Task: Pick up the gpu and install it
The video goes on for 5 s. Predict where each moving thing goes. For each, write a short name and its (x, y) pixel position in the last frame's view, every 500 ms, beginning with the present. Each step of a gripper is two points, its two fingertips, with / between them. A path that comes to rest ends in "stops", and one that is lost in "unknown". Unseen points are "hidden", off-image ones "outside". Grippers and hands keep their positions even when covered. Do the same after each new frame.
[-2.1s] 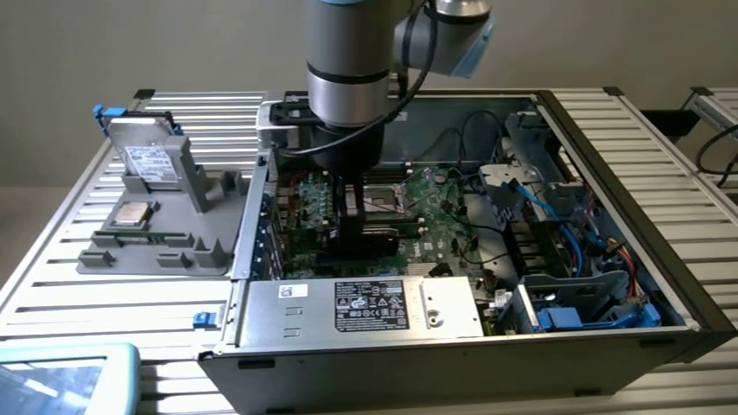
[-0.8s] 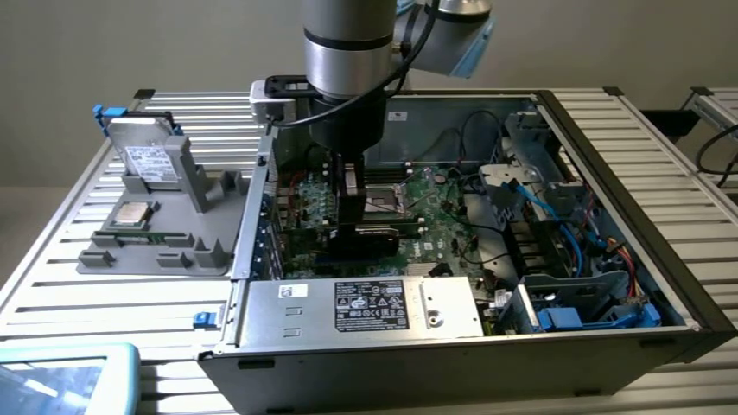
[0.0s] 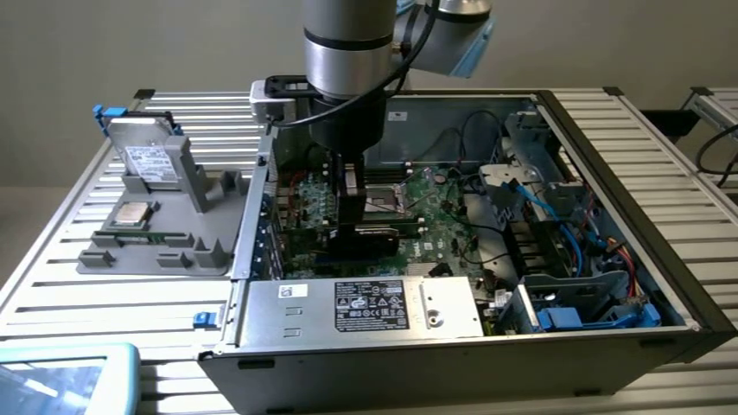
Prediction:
gripper: (342, 204)/(345, 229) (343, 209)/(345, 226) (343, 216)/(344, 220) (344, 218)/(344, 218) (339, 221)/(339, 221) (336, 223)/(336, 224) (332, 223)/(333, 223) stops

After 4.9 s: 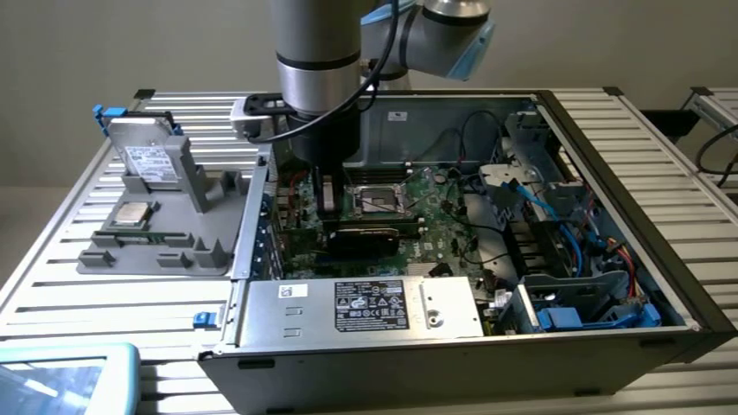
gripper: (331, 226)/(331, 227) (331, 228)/(331, 228) (331, 229)/(331, 229) (330, 227)/(330, 228) (335, 219)/(335, 219) (352, 218)/(352, 218) (360, 220)/(360, 220) (359, 225)/(359, 225) (358, 228)/(358, 228) (358, 230)/(358, 231) (356, 224)/(356, 225)

